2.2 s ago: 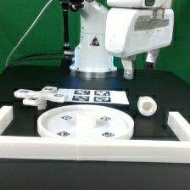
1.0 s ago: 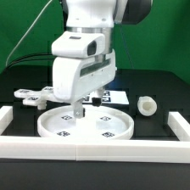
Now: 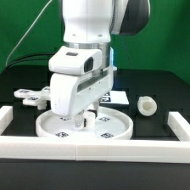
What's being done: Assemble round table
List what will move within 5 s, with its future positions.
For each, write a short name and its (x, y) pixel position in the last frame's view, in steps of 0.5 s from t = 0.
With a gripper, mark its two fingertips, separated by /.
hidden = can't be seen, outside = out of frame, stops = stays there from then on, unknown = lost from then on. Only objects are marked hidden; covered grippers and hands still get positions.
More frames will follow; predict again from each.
white round tabletop: (84, 125) (94, 126) (113, 127) (128, 127) stops
gripper: (82, 127)/(90, 120) (89, 127)/(97, 120) (113, 130)/(119, 122) (127, 129)/(132, 121) (126, 130)/(133, 120) (125, 113)/(135, 103) (125, 97)/(142, 90) (124, 97)/(147, 92) (133, 99)/(162, 98) (133, 97)/(162, 96) (135, 96)/(164, 95)

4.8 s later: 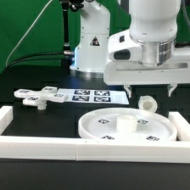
white cylindrical table leg: (148, 105) (148, 105) hidden hidden hidden hidden (145, 77) (142, 79) (134, 81) (127, 89) (127, 94)
gripper: (135, 97)/(164, 96) (135, 97)/(163, 96) (135, 104)/(163, 103) (140, 108)/(159, 107) (141, 99)/(158, 97) (138, 84)/(156, 81) (135, 83)/(154, 78) (135, 83)/(155, 78) (125, 76)/(145, 72) (116, 82)/(136, 81) (117, 87)/(137, 85)

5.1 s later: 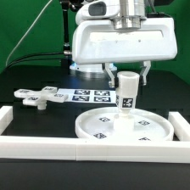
white round tabletop: (124, 127) (124, 127) (122, 126) (121, 125) (121, 125) (121, 125) (121, 125) (121, 125) (121, 125) (121, 125) (124, 125)
white cylindrical table leg: (127, 95) (125, 94) (125, 96) (124, 98) (124, 98) (124, 98) (124, 98) (124, 98) (124, 98) (124, 98) (125, 98)
gripper: (118, 87)/(138, 85) (116, 86)/(136, 85) (116, 88)/(136, 86) (114, 92)/(134, 90) (109, 91)/(137, 89) (104, 78)/(136, 76) (106, 82)/(137, 79) (112, 83)/(143, 78) (108, 90)/(136, 86) (115, 89)/(133, 86) (115, 88)/(134, 86)

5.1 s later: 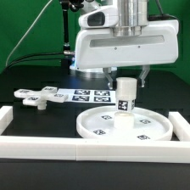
white round tabletop: (125, 125) (126, 126) stops
white cylindrical table leg: (126, 98) (128, 100) (130, 101) stops
gripper: (116, 88)/(135, 87) (119, 88)/(139, 88) (126, 89)/(140, 91) (123, 89)/(135, 91) (121, 89)/(146, 90) (118, 90)/(149, 89) (122, 91)/(155, 88) (125, 92)/(154, 88) (129, 93)/(147, 88) (130, 95)/(138, 89) (131, 94)/(136, 90)

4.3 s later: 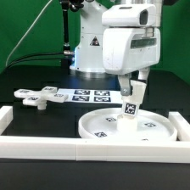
white cylindrical table leg: (132, 101) (131, 101) (130, 101) (129, 101) (128, 101) (127, 102) (127, 102) (126, 102) (128, 102) stops
gripper: (128, 94)/(141, 88) (131, 95)/(137, 89) (130, 94)/(137, 90) (124, 94)/(139, 90) (119, 93)/(139, 91) (117, 93)/(137, 93) (118, 92)/(136, 94) (121, 92)/(131, 94) (127, 92)/(129, 96) (128, 91)/(130, 97) (125, 90)/(140, 96)

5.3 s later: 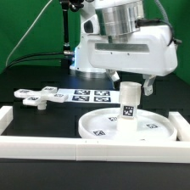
gripper: (122, 90)/(144, 94) (117, 90)/(148, 91) (114, 92)/(147, 89) (123, 94)/(150, 88) (125, 95)/(146, 87) (129, 98)/(135, 90) (132, 101)/(129, 92) (131, 101)/(129, 94) (128, 100)/(130, 95) (123, 100)/(136, 95) (119, 99)/(138, 96)

